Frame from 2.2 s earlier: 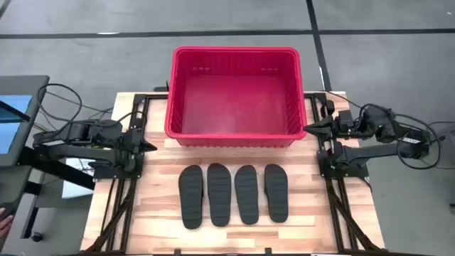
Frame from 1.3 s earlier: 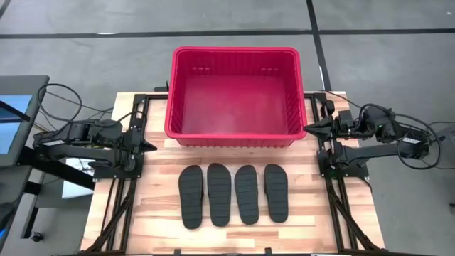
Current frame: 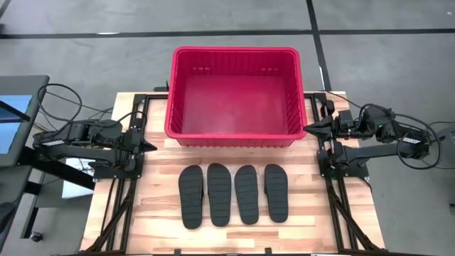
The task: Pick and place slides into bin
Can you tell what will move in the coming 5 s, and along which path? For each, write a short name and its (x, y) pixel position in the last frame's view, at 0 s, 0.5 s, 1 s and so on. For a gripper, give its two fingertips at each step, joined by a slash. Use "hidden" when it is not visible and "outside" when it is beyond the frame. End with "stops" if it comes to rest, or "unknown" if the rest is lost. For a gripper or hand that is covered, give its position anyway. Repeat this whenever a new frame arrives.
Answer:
robot's left gripper: (158, 149)/(158, 149) (158, 149)/(158, 149) (158, 149)/(158, 149) (158, 149)/(158, 149) (165, 137)/(165, 137) (180, 132)/(180, 132) (181, 151)/(181, 151) (176, 159)/(176, 159) (180, 162)/(180, 162) (179, 167)/(179, 167) (178, 166)/(181, 169)

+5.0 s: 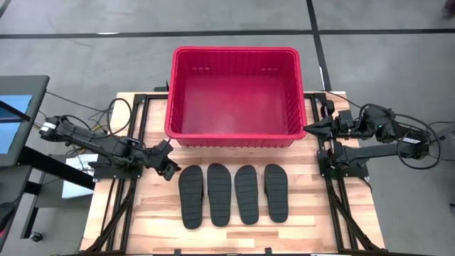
robot's left gripper: (178, 166)/(181, 169) (182, 169)/(185, 172) (181, 170)/(185, 174) (182, 171)/(185, 175) (182, 170)/(185, 175) (182, 170)/(185, 175) (182, 170)/(185, 175) (182, 169)/(186, 175) (181, 172)/(185, 178) (184, 172)/(187, 178) (184, 176)/(186, 183)

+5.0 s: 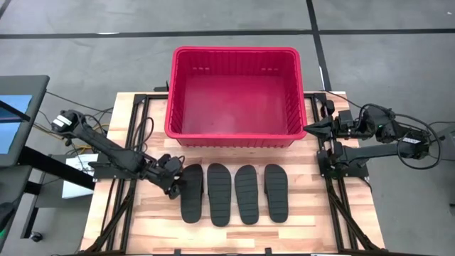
robot's left gripper: (184, 176)/(186, 183) (184, 181)/(186, 188) (185, 213)/(182, 221) (178, 223)/(174, 232) (180, 224)/(178, 235) (183, 226)/(181, 235) (183, 218)/(181, 226) (182, 219)/(181, 227) (182, 220)/(180, 228) (185, 219)/(183, 228) (186, 216)/(182, 225)

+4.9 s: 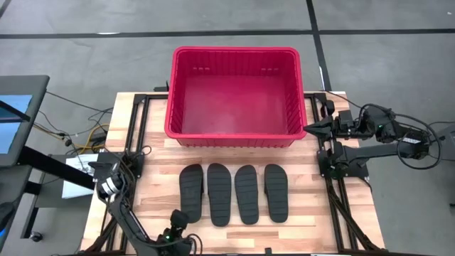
black slide sandal: (191, 193) (192, 194) (192, 194) (194, 203) (196, 200) (191, 162) (187, 125) (186, 95) (188, 78) (196, 75) (197, 88)
robot's left gripper: (186, 217)/(182, 227) (188, 209)/(184, 216) (190, 208)/(189, 211) (192, 218)/(191, 221) (197, 230)/(196, 234) (180, 189)/(181, 194) (168, 120)/(169, 124) (169, 90)/(171, 94) (176, 69)/(177, 74) (189, 66)/(189, 69) (191, 74)/(191, 77)

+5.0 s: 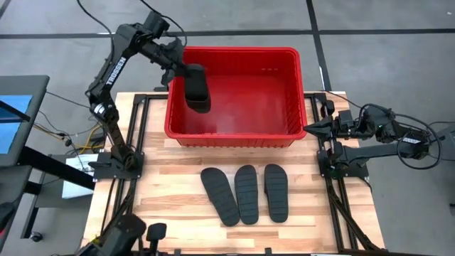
black slide sandal: (197, 88) (196, 99) (196, 108) stops
robot's left gripper: (191, 74)/(191, 77) (195, 83)/(195, 85) (194, 92)/(194, 94) (196, 96)/(196, 97) (195, 96)/(194, 97) (195, 95)/(194, 97) (194, 92)/(194, 98) (192, 86)/(192, 92) (189, 78)/(190, 85) (188, 72)/(190, 79) (190, 59)/(192, 68)

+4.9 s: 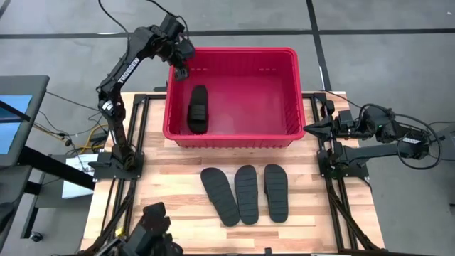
robot's left gripper: (186, 61)/(189, 70) (197, 65)/(198, 74) (200, 73)/(200, 84) (195, 112)/(192, 123) (192, 142)/(188, 153) (192, 172)/(187, 181) (191, 193)/(190, 202) (193, 204)/(192, 213) (201, 216)/(198, 221) (210, 220)/(207, 224) (215, 213)/(211, 217)

